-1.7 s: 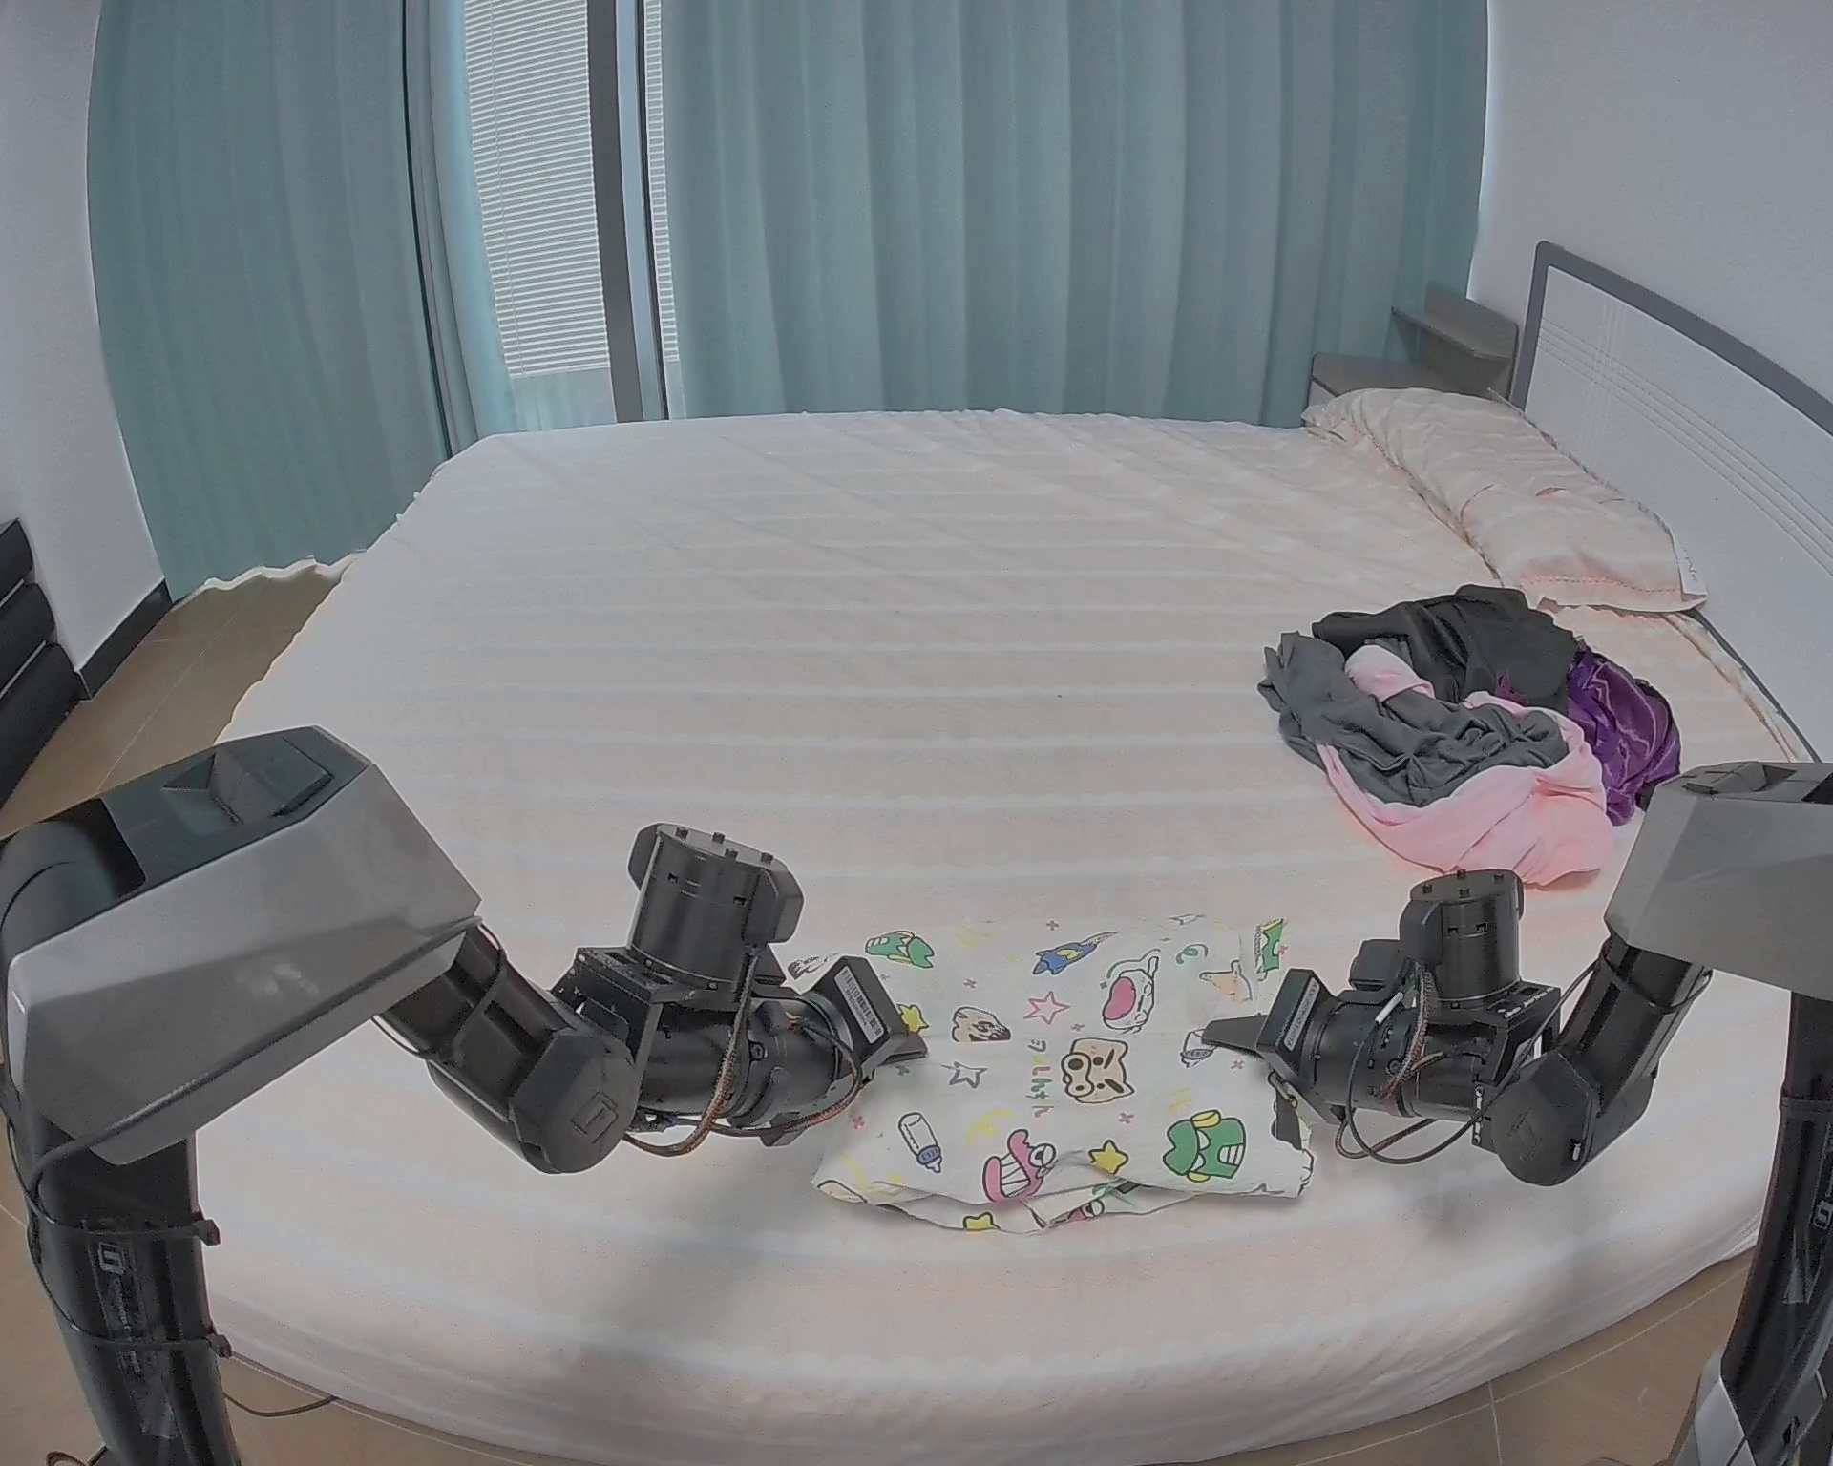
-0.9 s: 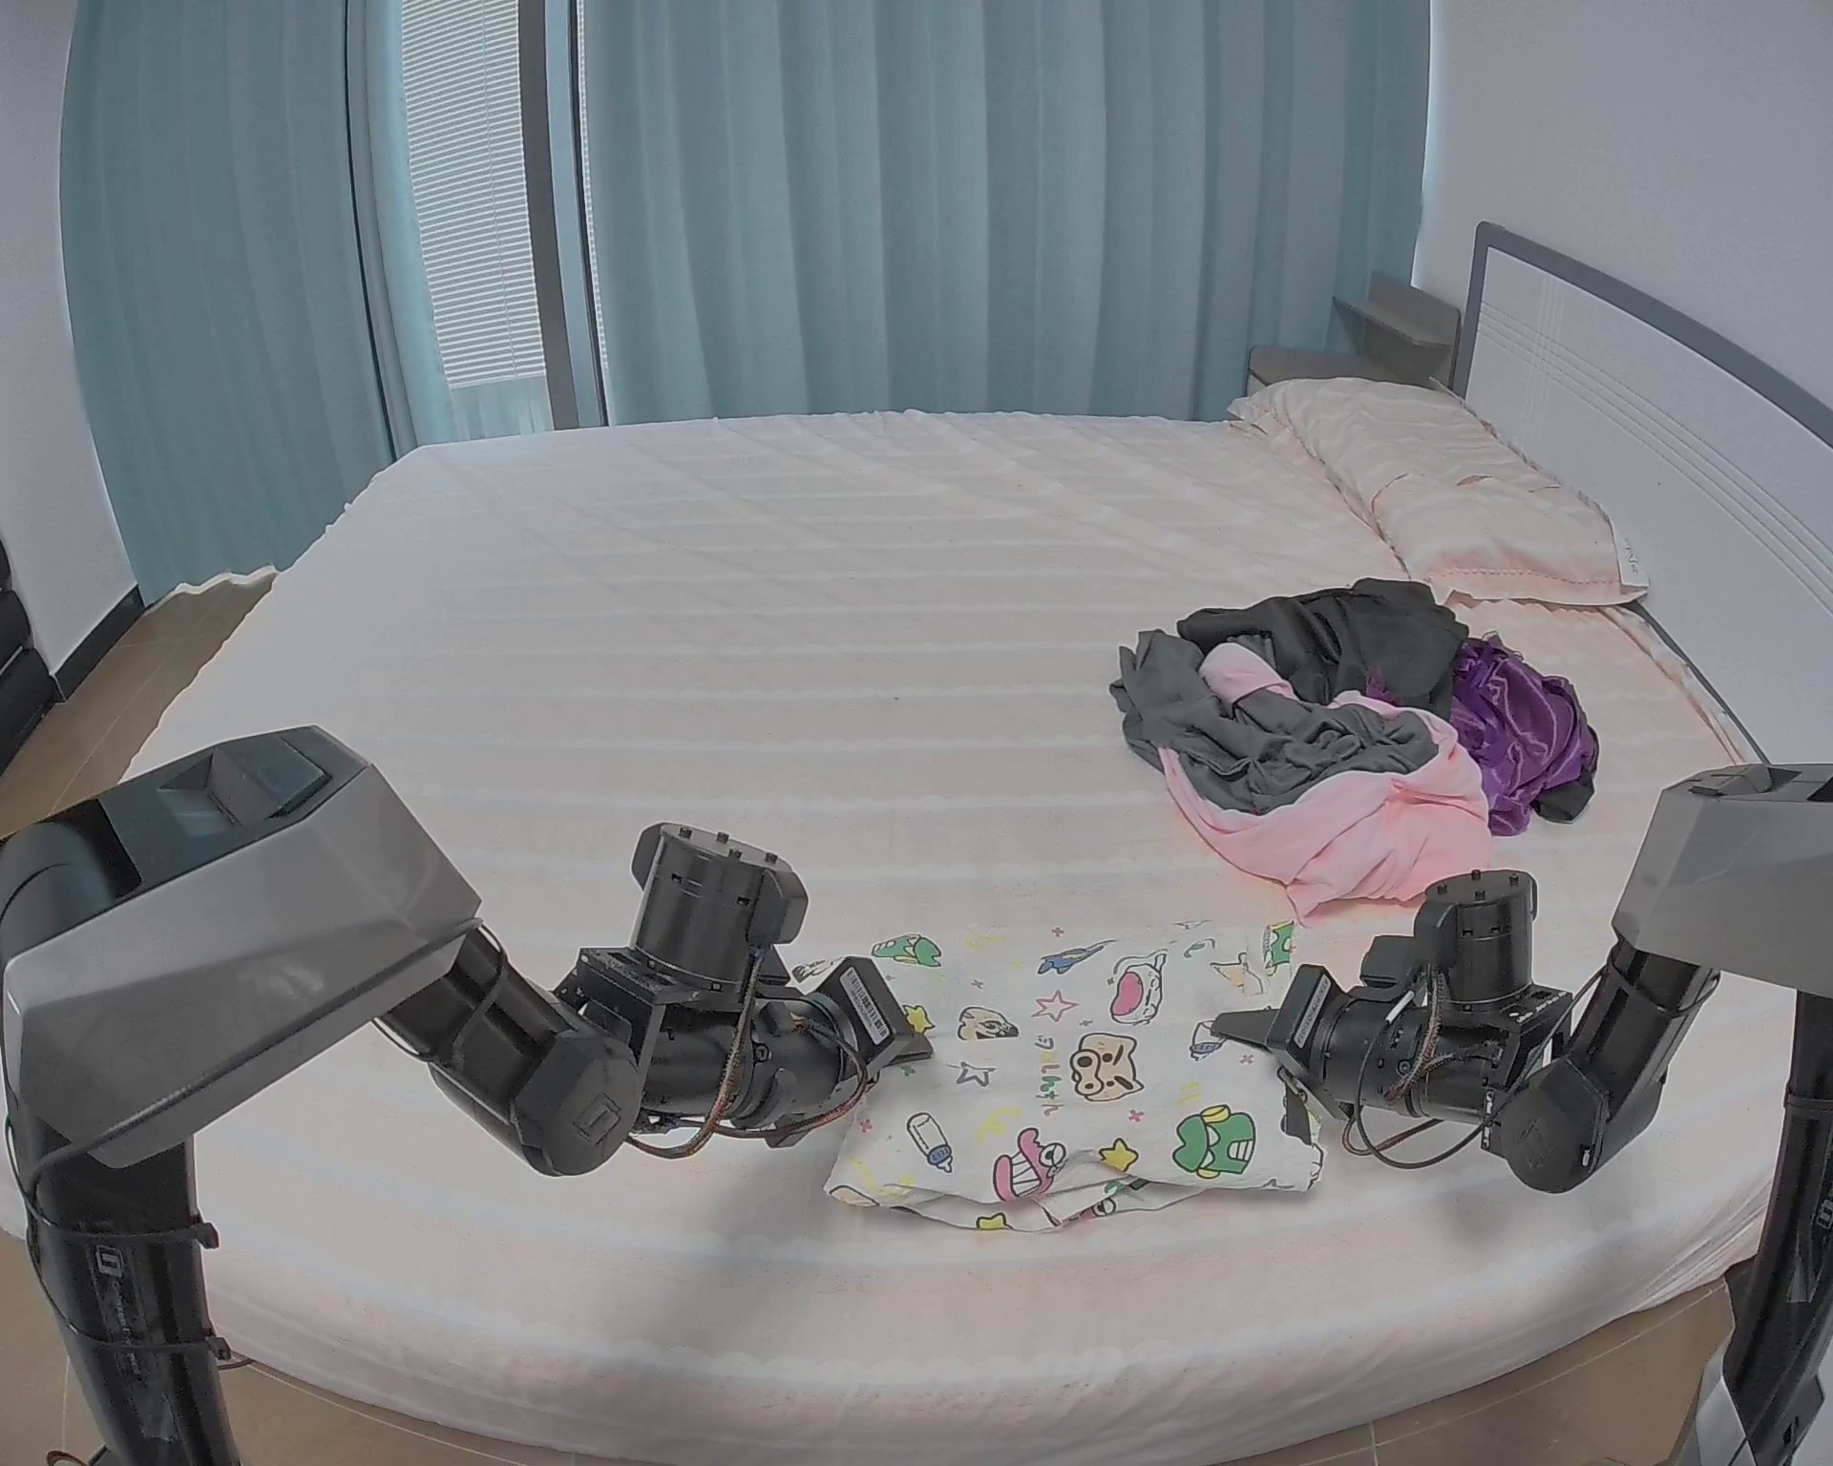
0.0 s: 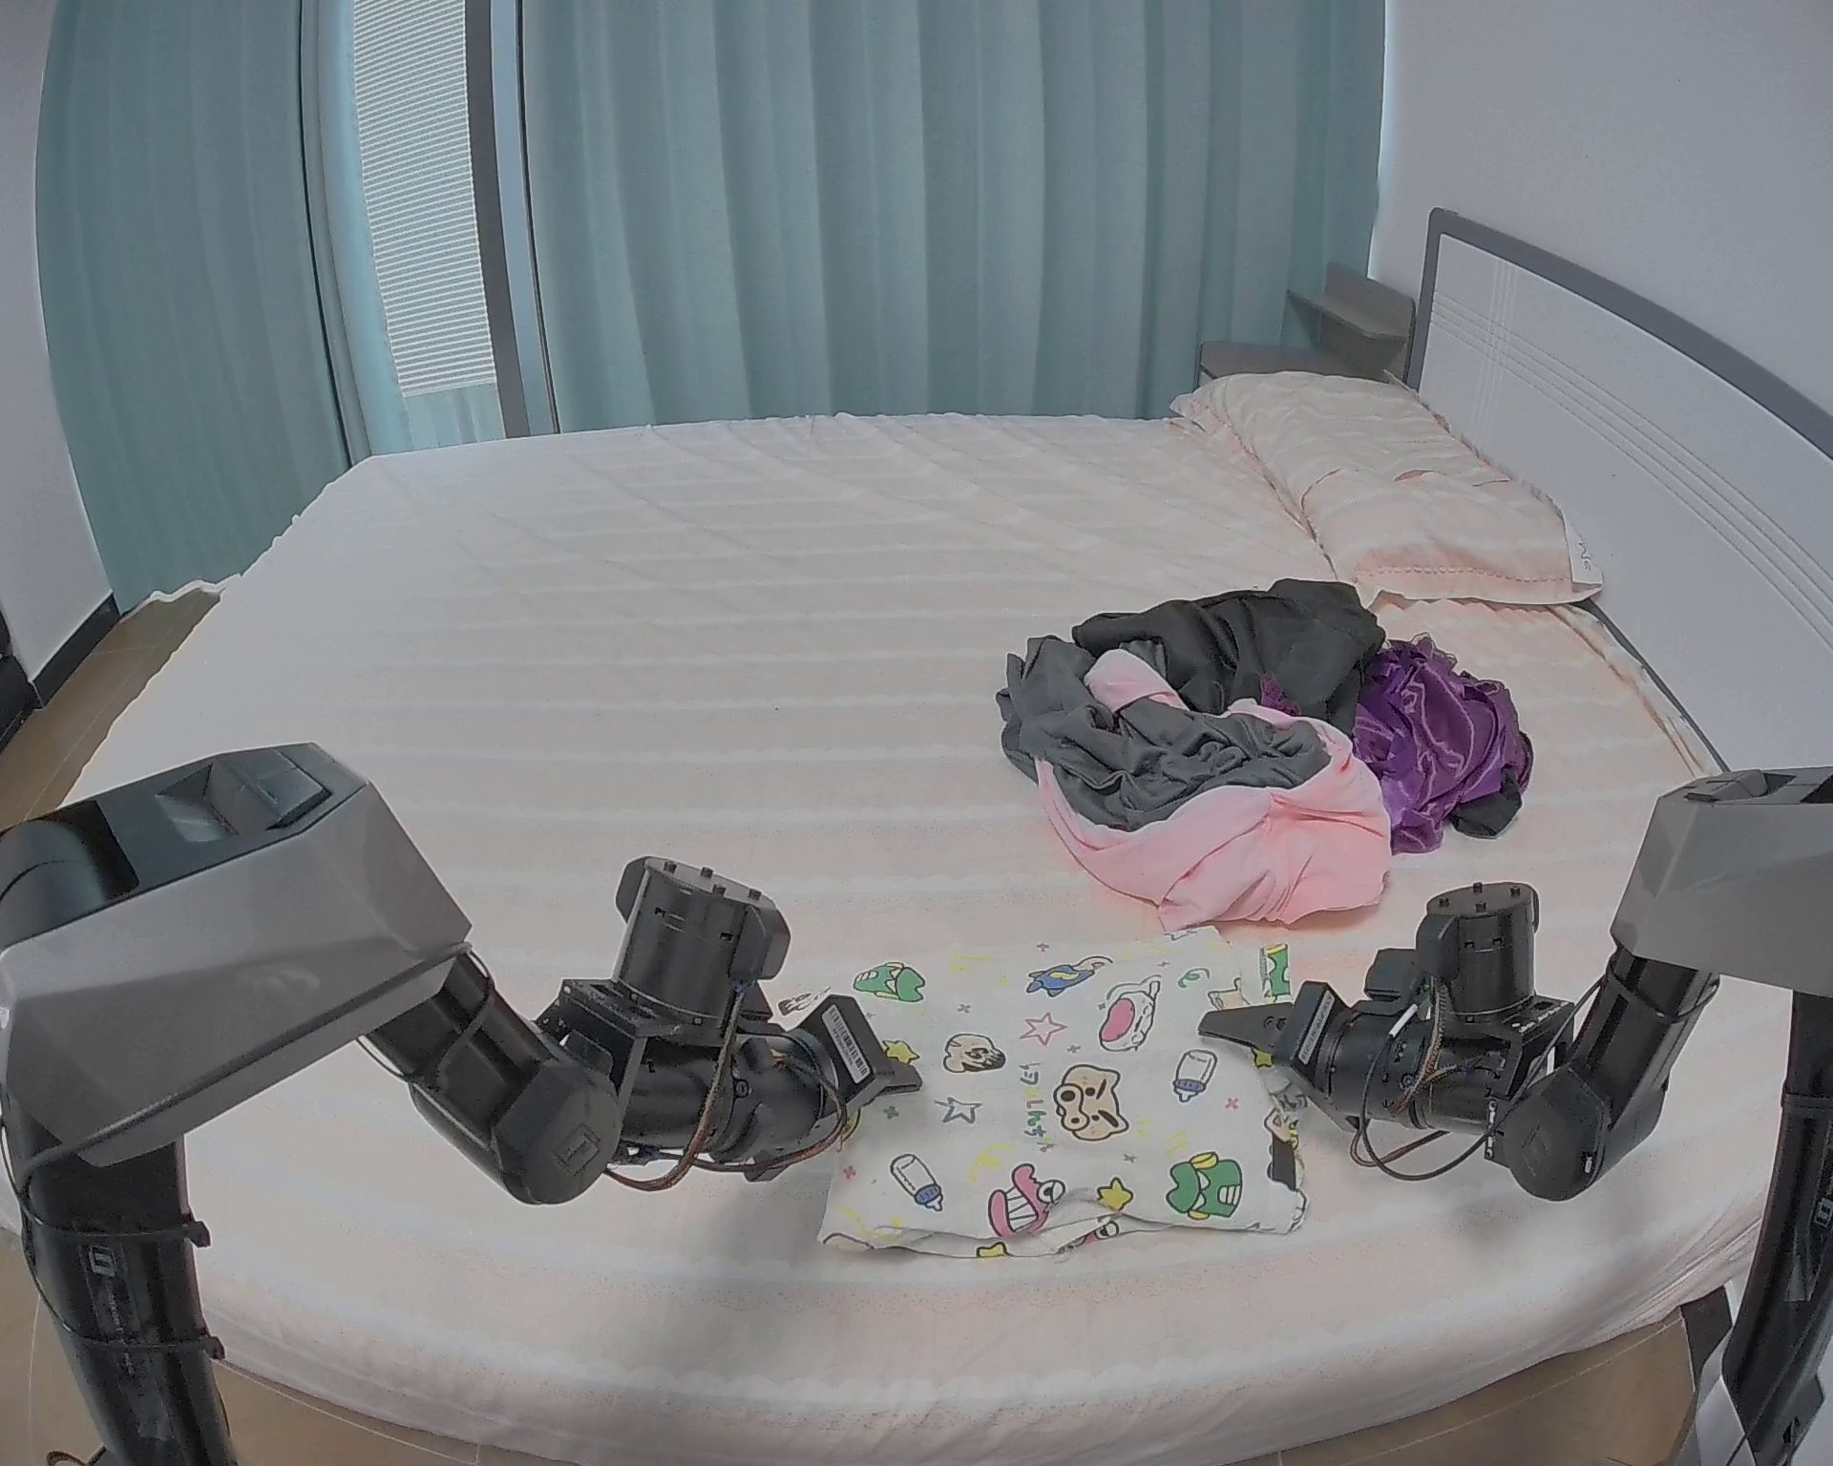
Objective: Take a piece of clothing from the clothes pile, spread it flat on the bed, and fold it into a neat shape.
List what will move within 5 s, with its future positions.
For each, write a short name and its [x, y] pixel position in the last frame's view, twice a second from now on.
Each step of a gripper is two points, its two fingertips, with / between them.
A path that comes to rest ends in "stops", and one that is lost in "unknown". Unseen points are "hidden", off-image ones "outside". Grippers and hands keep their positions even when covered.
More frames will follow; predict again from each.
robot's left gripper: [886, 1099]/[911, 1078] [787, 1159]/[909, 1084] [786, 1108]/[901, 1018] [845, 1068]/[945, 960] [876, 1139]/[985, 1049] [868, 1164]/[985, 1086] [855, 1170]/[978, 1089] [867, 1212]/[995, 1138] stops
robot's right gripper: [1207, 1022]/[1251, 1061] [1228, 1119]/[1313, 1140] [1257, 1198]/[1269, 1199] [1264, 1209]/[1316, 1210] [1255, 1117]/[1340, 1130] [1222, 940]/[1301, 985] [1167, 922]/[1250, 972] [1154, 924]/[1236, 977] [1198, 960]/[1202, 963] [1215, 942]/[1220, 945] [1200, 947]/[1285, 998]

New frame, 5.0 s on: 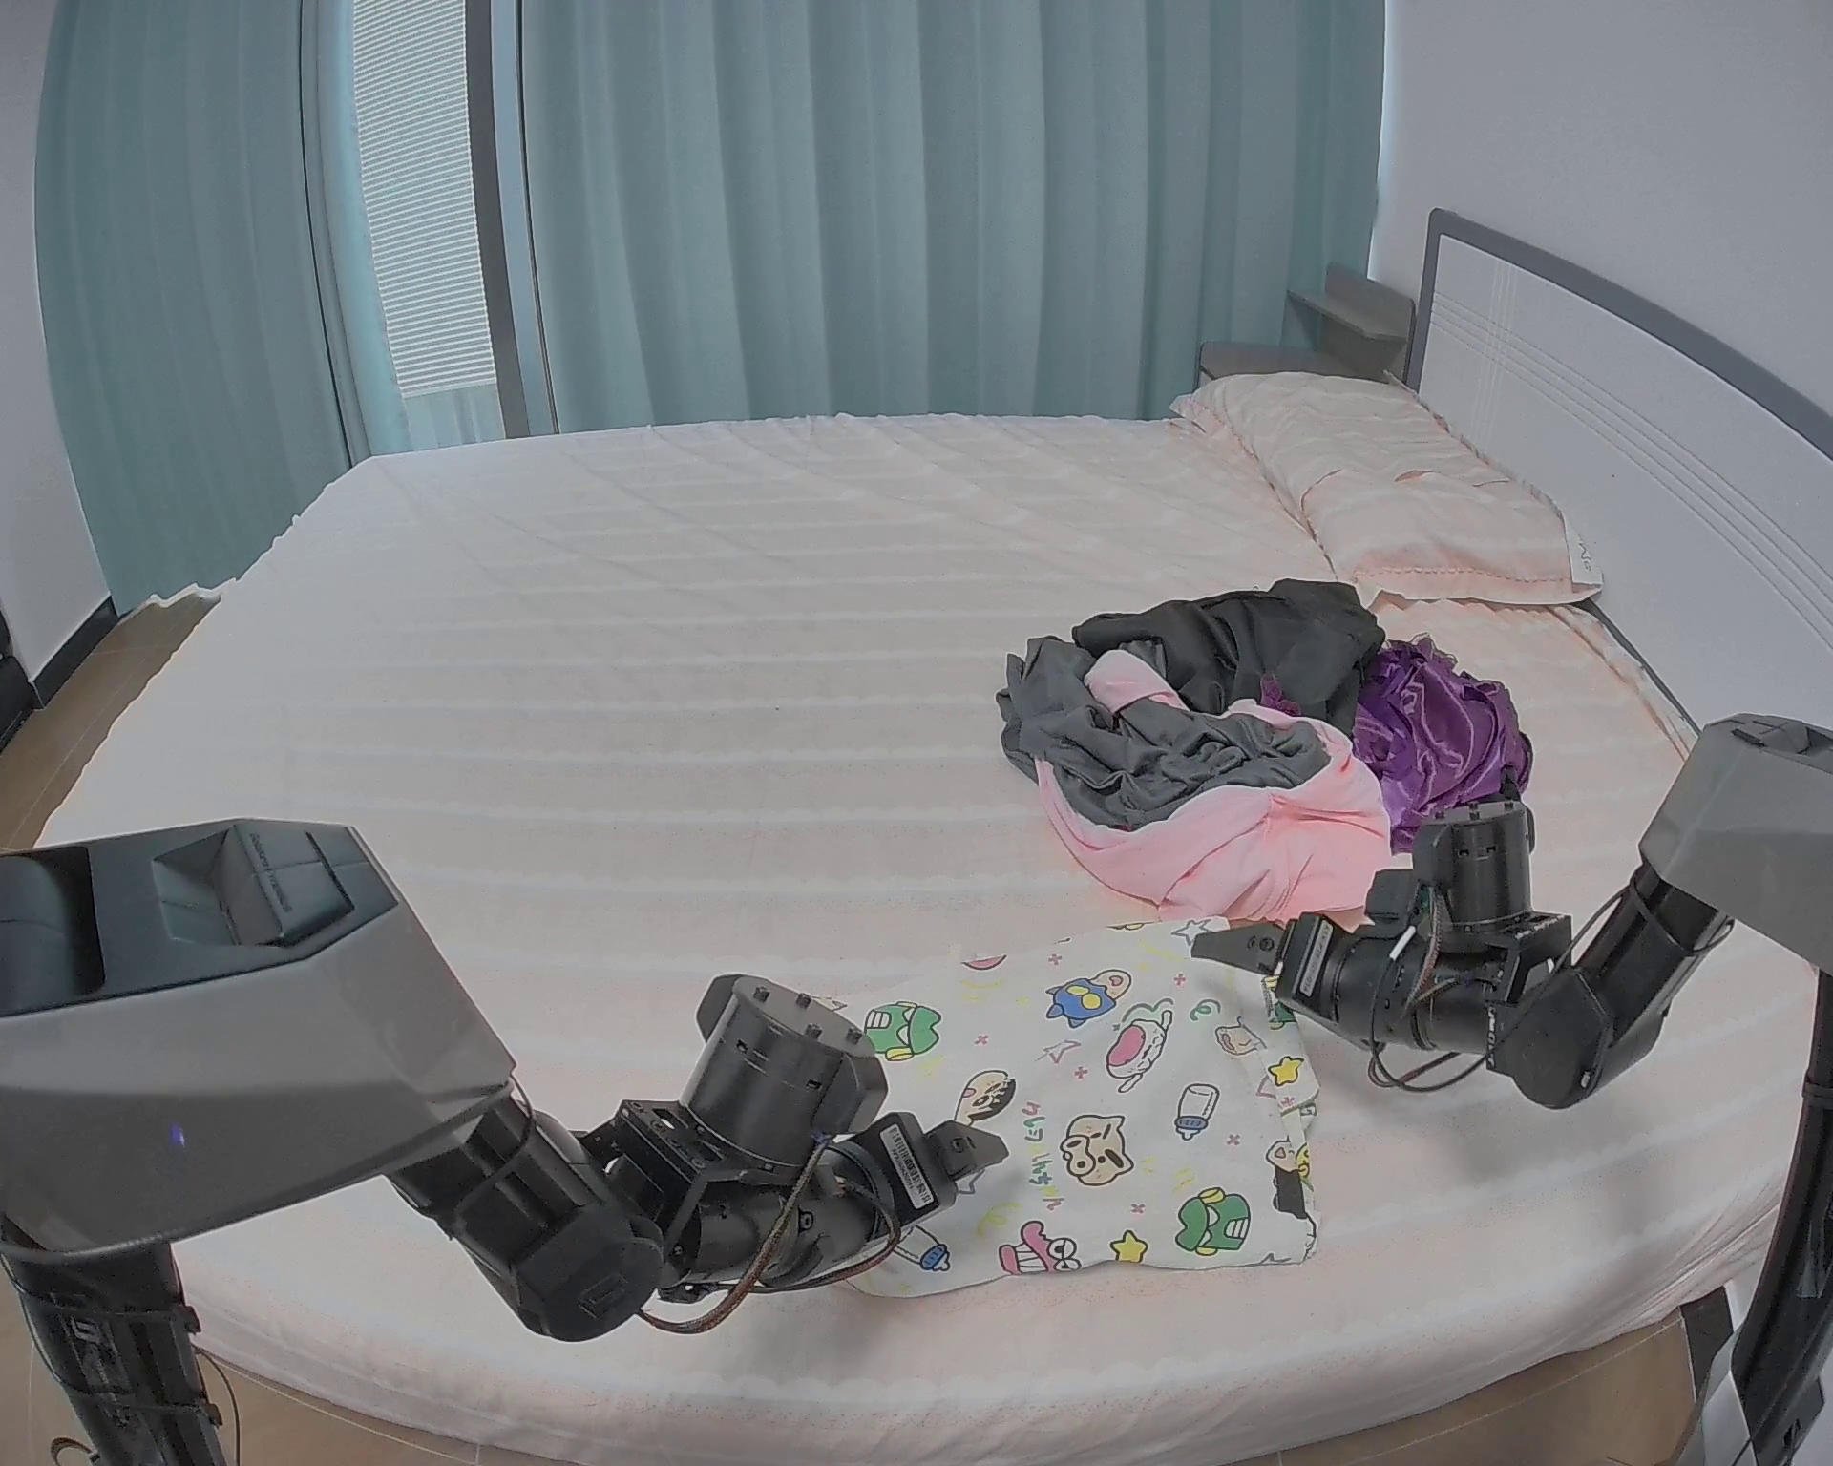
robot's left gripper: [866, 1222]/[995, 1151] [865, 1220]/[994, 1149] [778, 1086]/[899, 1001] [444, 904]/[556, 800] [72, 964]/[169, 908] outside/[36, 1104] outside outside/[80, 1201] [28, 1190]/[148, 1235] outside/[106, 1213] outside/[110, 1215]
robot's right gripper: [1200, 947]/[1285, 998] [1221, 1039]/[1310, 1071] [1312, 998]/[1397, 1037] [1522, 941]/[1589, 973] [1680, 1153]/[1735, 1122] [1689, 1244]/[1765, 1190] [1713, 1236]/[1815, 1168] [1702, 1261]/[1800, 1176] [1695, 1272]/[1792, 1181] [1700, 1266]/[1797, 1179] [1744, 1214]/outside

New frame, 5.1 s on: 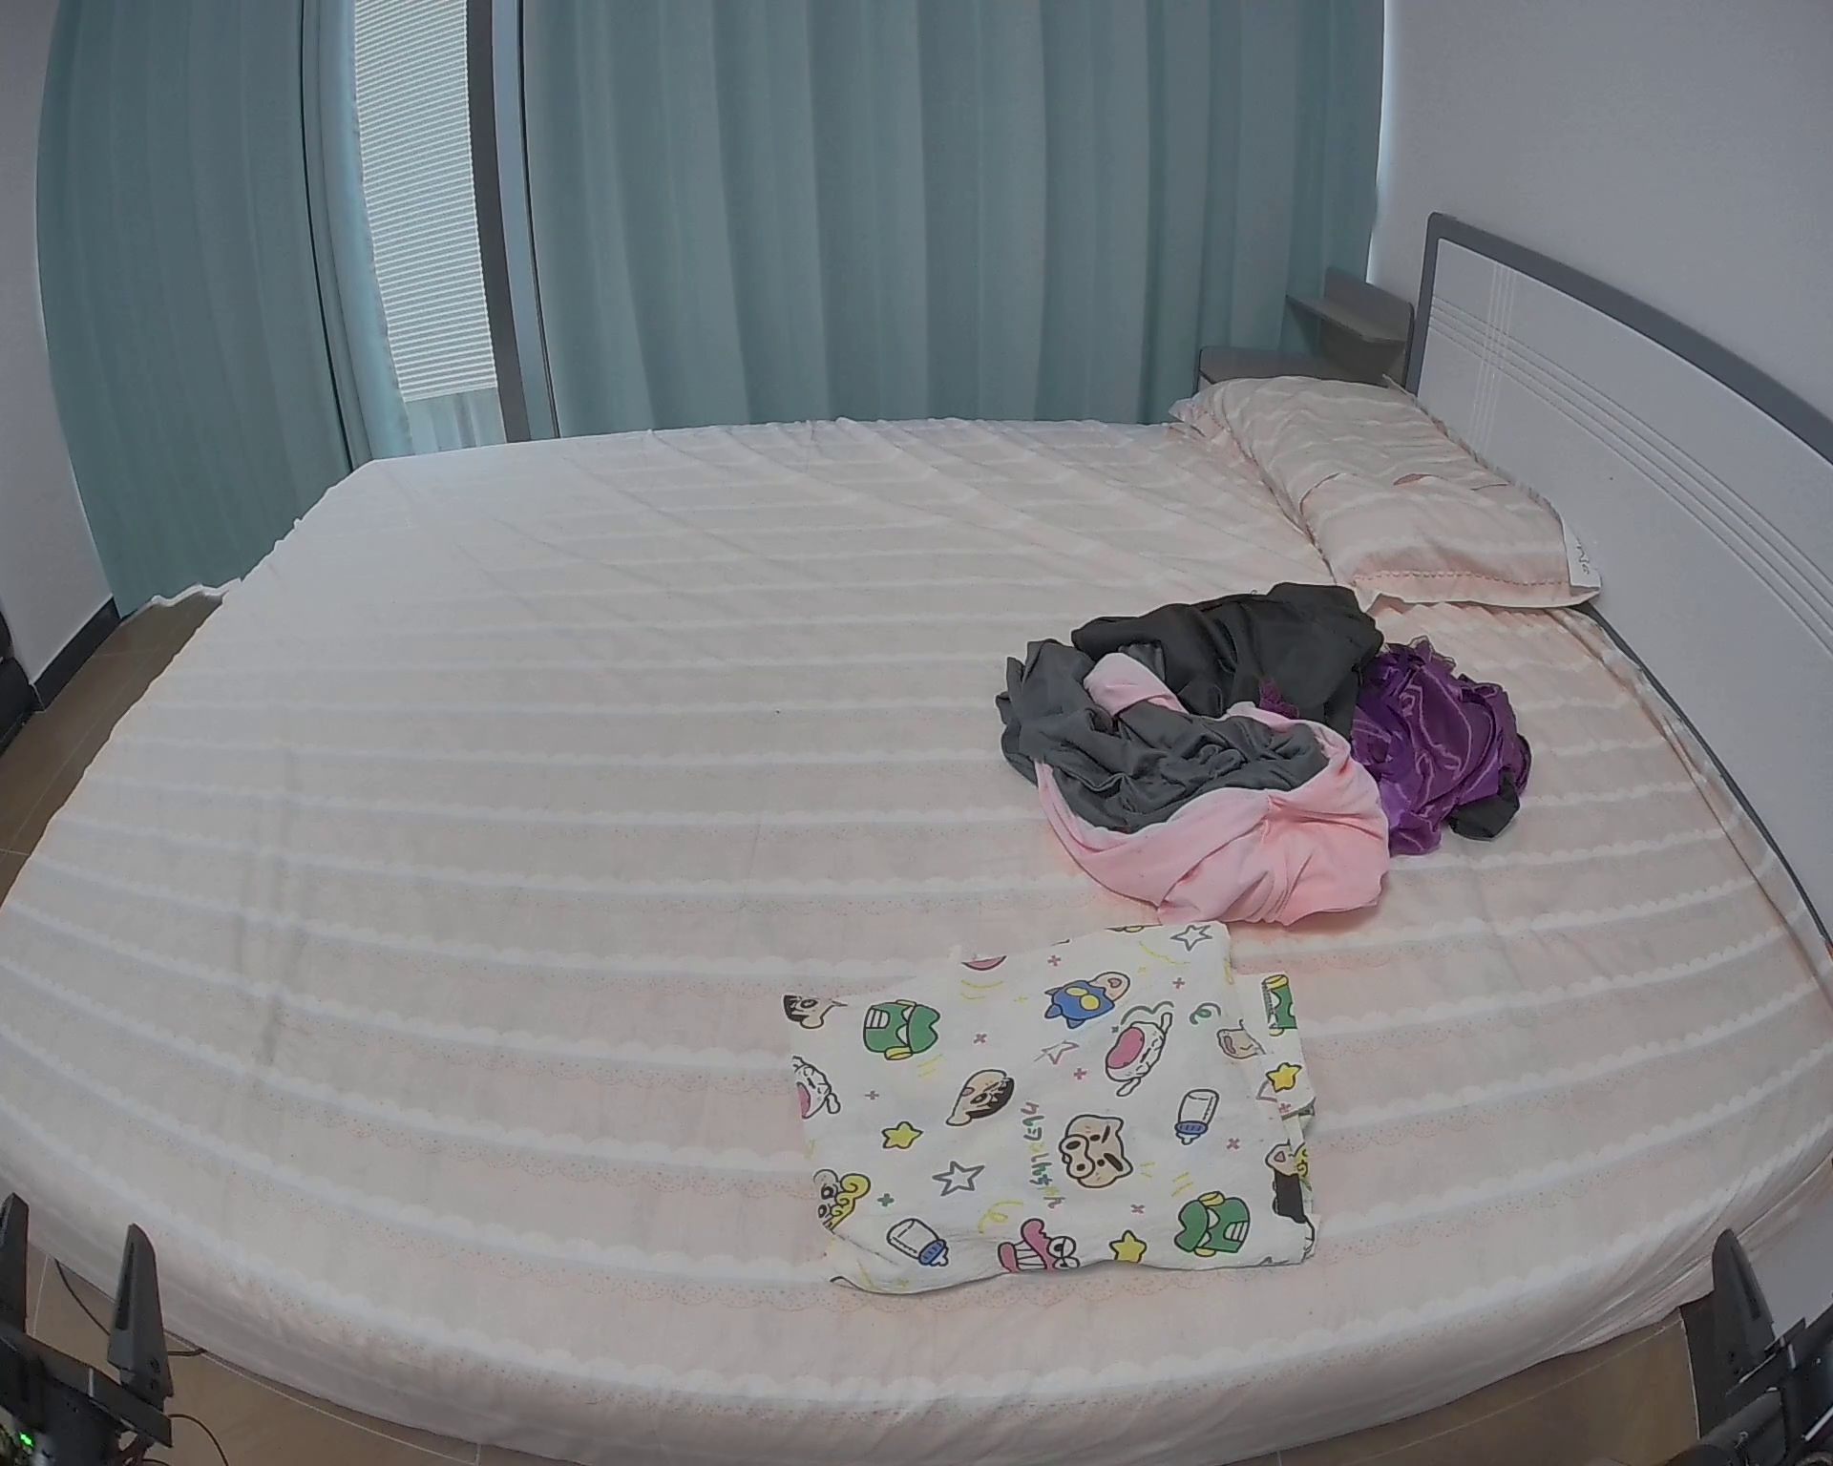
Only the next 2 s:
robot's left gripper: [22, 1201]/[136, 1230] [66, 1216]/[187, 1266] stops
robot's right gripper: [1728, 1229]/outside [1686, 1294]/[1767, 1199] [1723, 1237]/[1816, 1159] [1730, 1225]/[1828, 1164] [1716, 1240]/[1814, 1170]

